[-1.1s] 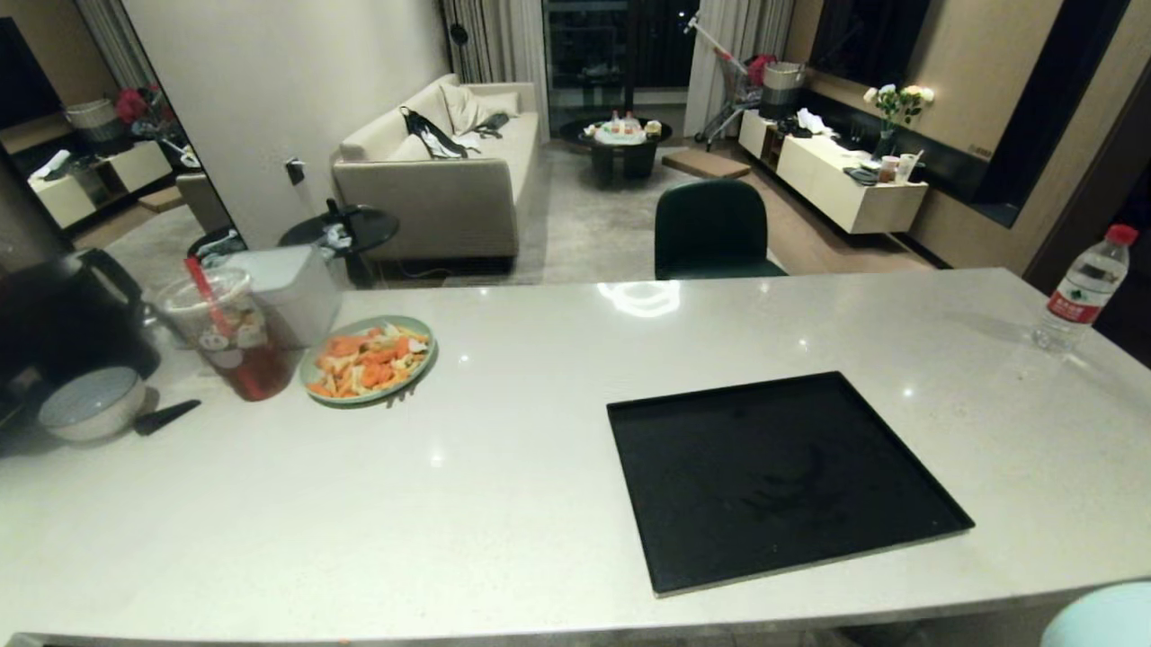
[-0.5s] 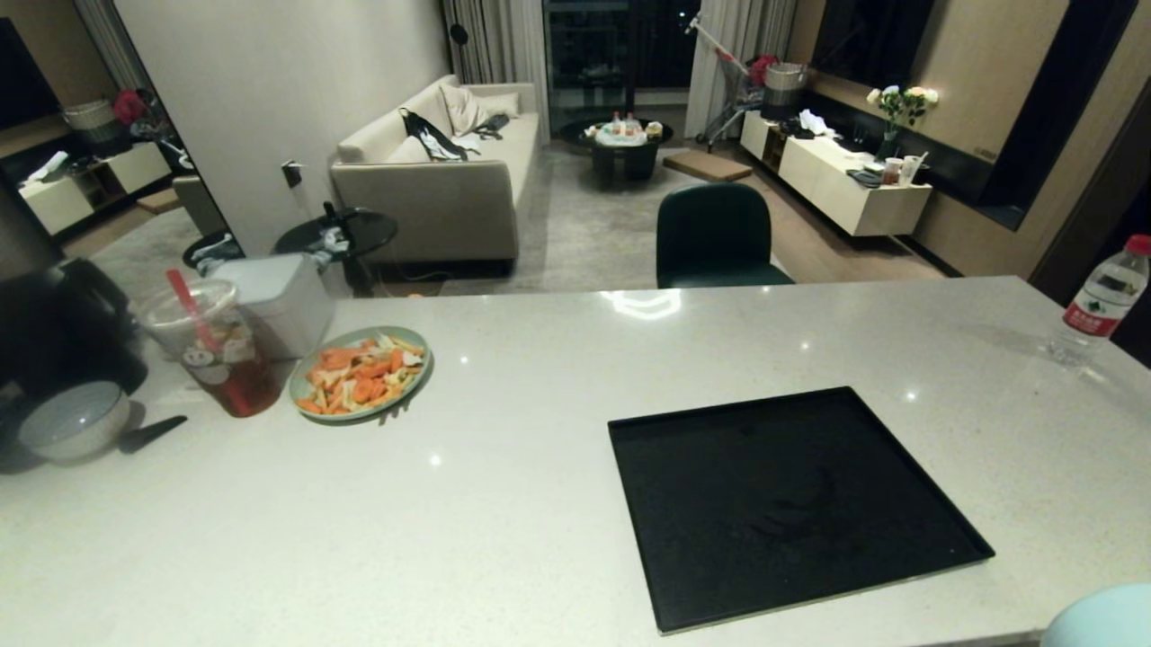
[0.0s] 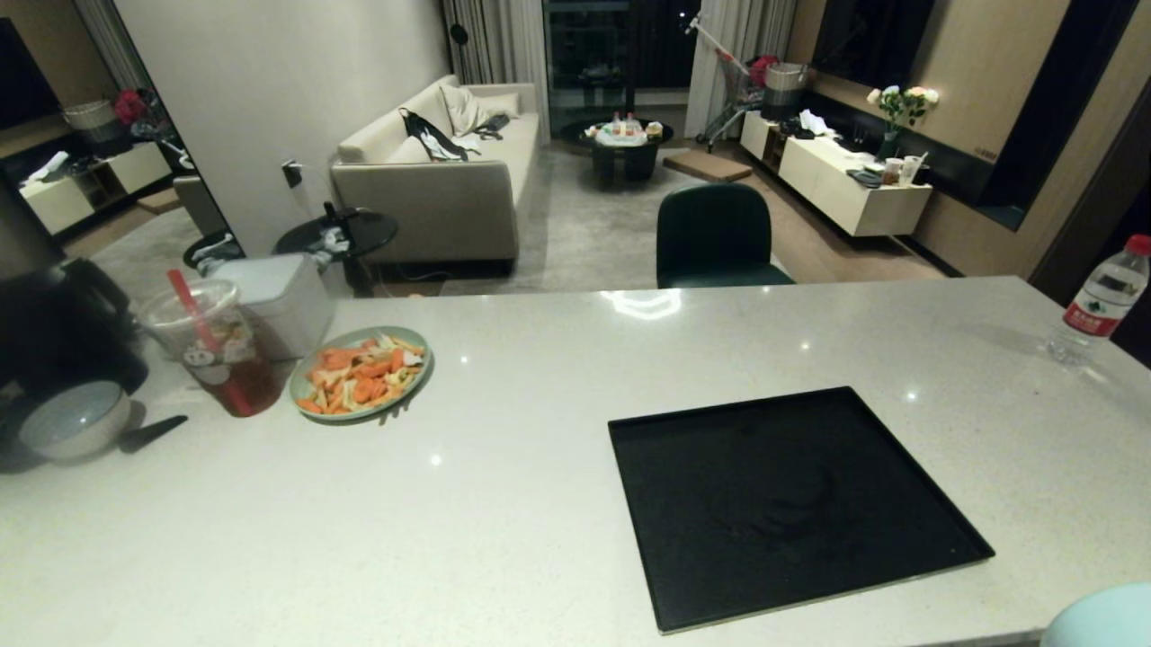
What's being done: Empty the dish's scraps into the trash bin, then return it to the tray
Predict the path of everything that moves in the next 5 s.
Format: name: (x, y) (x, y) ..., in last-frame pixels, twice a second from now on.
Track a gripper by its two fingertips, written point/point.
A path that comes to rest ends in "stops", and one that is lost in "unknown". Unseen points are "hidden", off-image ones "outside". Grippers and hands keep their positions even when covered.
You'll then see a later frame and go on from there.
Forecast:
light blue bowl: (1119, 634) (1119, 634) (1109, 608) (1098, 581) (921, 482) (729, 482) (724, 482) (733, 483) stops
robot's right gripper: outside outside outside outside (955, 471)/(958, 471) (765, 480)/(768, 481) (769, 495)/(772, 496) (763, 496)/(793, 501) (746, 462)/(814, 474) (765, 415)/(843, 406) (881, 469)/(887, 467)

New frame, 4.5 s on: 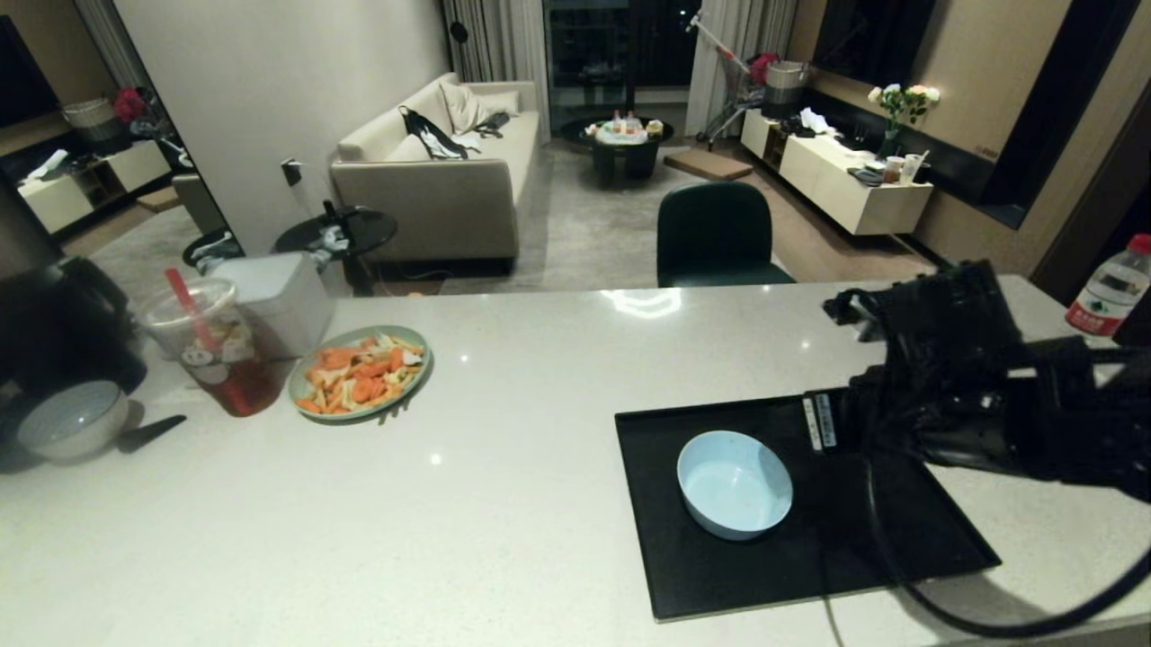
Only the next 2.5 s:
robot's right gripper: (772, 416)/(845, 405) (891, 475)/(894, 474) (1043, 571)/(1046, 571) outside outside outside

